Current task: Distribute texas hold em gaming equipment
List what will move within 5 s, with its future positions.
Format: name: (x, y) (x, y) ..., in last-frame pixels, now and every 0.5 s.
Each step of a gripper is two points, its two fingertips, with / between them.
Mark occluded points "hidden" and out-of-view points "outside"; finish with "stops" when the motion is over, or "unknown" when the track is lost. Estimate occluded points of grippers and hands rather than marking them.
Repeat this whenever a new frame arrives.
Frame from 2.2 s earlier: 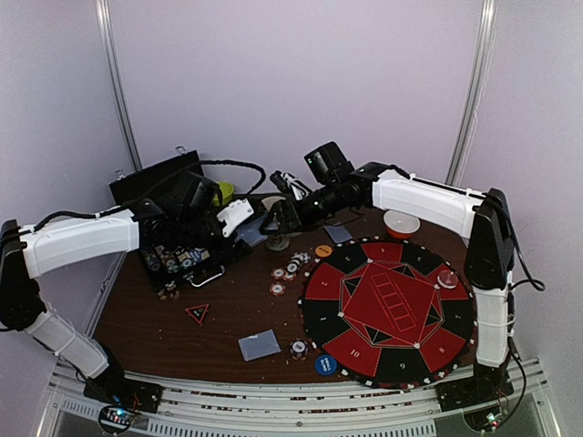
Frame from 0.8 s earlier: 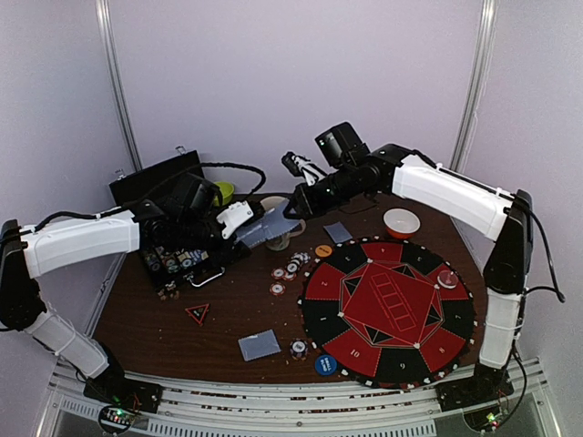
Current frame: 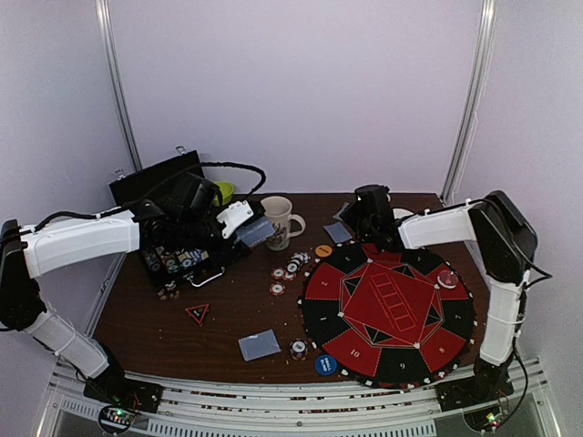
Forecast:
blue-backed playing card: (349, 215) (343, 227) (341, 234) stops
blue-backed playing card: (256, 231) (256, 231) (256, 231) (256, 231) (256, 231) (256, 231) (255, 230) (256, 230) (260, 226) (265, 219) (276, 204)
right gripper: (341, 215)/(343, 218) (336, 223)/(338, 227) (335, 216)/(343, 231) (341, 212)/(353, 234) (333, 206)/(341, 221) (299, 204)/(303, 213) (263, 215)/(266, 222) (260, 222)/(262, 226) (267, 219)/(268, 221) (273, 212)/(274, 215) (287, 197)/(288, 200)

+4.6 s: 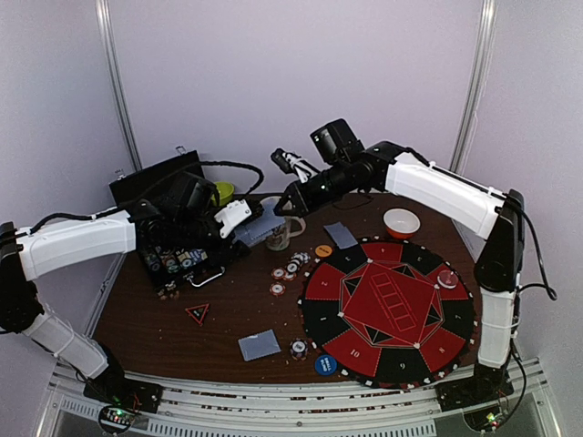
blue-backed playing card: (266, 218) (280, 199) (301, 250) (252, 330) (252, 344) (255, 346) stops
right gripper: (274, 210)/(275, 213) (293, 191)/(294, 194) (314, 246)/(315, 248) (263, 324)/(264, 326) (262, 336)/(263, 339) (265, 339)/(268, 343) (267, 327)/(271, 332) (282, 262)/(287, 269) (267, 215)/(271, 224) (249, 211)/(252, 221) (248, 217)/(252, 227)

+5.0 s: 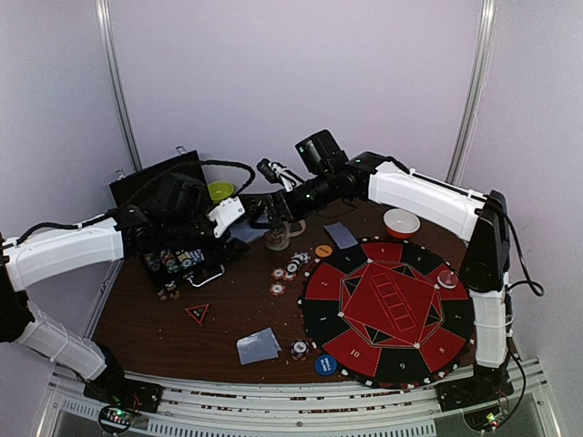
ten of diamonds card: (251, 230) (251, 230) (253, 229) (259, 225) (273, 209) (281, 197) (281, 214) (303, 235) hidden hidden hidden
right gripper: (248, 217)/(252, 227) (250, 221)/(252, 228) (254, 221)/(257, 226) (261, 219)/(263, 223) (275, 204)/(276, 207) (284, 193)/(285, 195) (285, 208)/(286, 212) (306, 228)/(308, 231) (344, 274)/(347, 276) (361, 271)/(364, 272) (375, 268)/(378, 267)

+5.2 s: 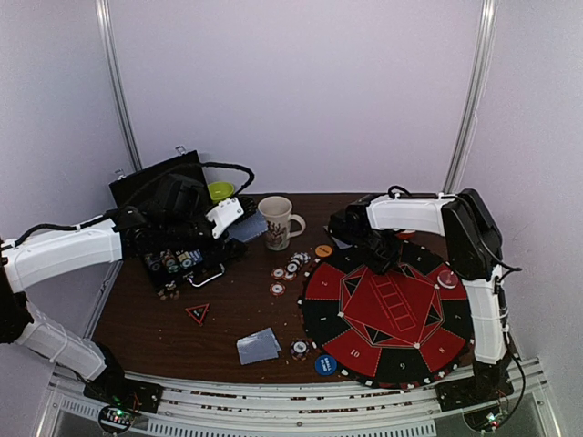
ten of diamonds card: hidden (393, 271) (386, 275) (383, 274) stops
black-suit face card: (249, 228) (249, 228) (249, 228) (249, 228) (249, 228) (248, 228) (246, 228) (251, 225) (263, 217) (300, 191) hidden
right gripper: (383, 270)/(385, 269) (382, 275)/(384, 273) (375, 276)/(378, 273) (369, 274)/(376, 270) (348, 272)/(366, 267) (306, 251)/(318, 251) (265, 230)/(270, 234) (252, 220)/(253, 223) (266, 212)/(267, 215) (334, 209)/(336, 211) (399, 267)/(401, 266)

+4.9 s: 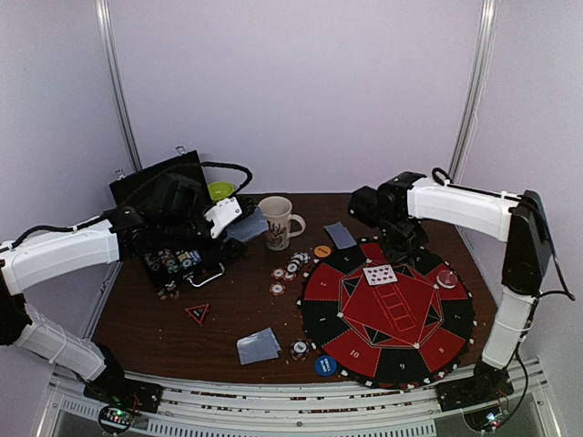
red-suit face card: (249, 225) (249, 225) (249, 225) (249, 225) (249, 225) (249, 225) (251, 224) (253, 223) (276, 225) (341, 232) (405, 261)
right gripper: (402, 261)/(404, 261) (391, 280)/(393, 278) (382, 294)/(384, 292) (379, 291)/(382, 289) (374, 292)/(383, 283) (348, 291)/(369, 280) (315, 266)/(329, 259) (282, 239)/(288, 238) (279, 223)/(281, 225) (341, 231)/(343, 232) (400, 260)/(403, 259)

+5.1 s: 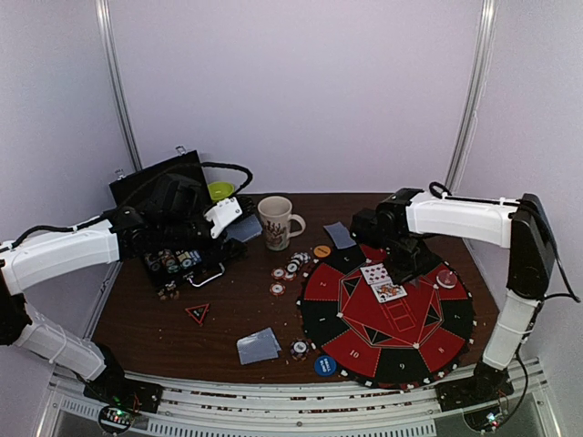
red-suit face card: (414, 278) (408, 312) (404, 310) (402, 308) stops
blue-backed playing card: (243, 228) (243, 228) (243, 228) (243, 228) (243, 228) (243, 228) (242, 230) (242, 229) (246, 226) (291, 238) (358, 259)
right gripper: (408, 278)/(411, 276) (397, 315)/(400, 312) (394, 312)/(396, 310) (385, 317)/(394, 306) (361, 309)/(377, 297) (326, 289)/(350, 282) (265, 216)/(270, 224) (249, 213)/(251, 221) (250, 219)/(251, 224) (297, 230)/(298, 234) (364, 250)/(366, 253)

